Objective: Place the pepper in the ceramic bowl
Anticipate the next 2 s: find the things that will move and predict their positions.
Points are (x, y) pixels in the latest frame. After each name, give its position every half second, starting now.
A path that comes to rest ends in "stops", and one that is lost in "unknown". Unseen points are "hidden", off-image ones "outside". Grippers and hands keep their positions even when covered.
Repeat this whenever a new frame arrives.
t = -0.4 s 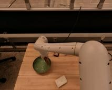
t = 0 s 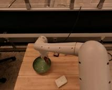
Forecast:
red pepper: (46, 60) (46, 60) (42, 64) (41, 65) (41, 65)

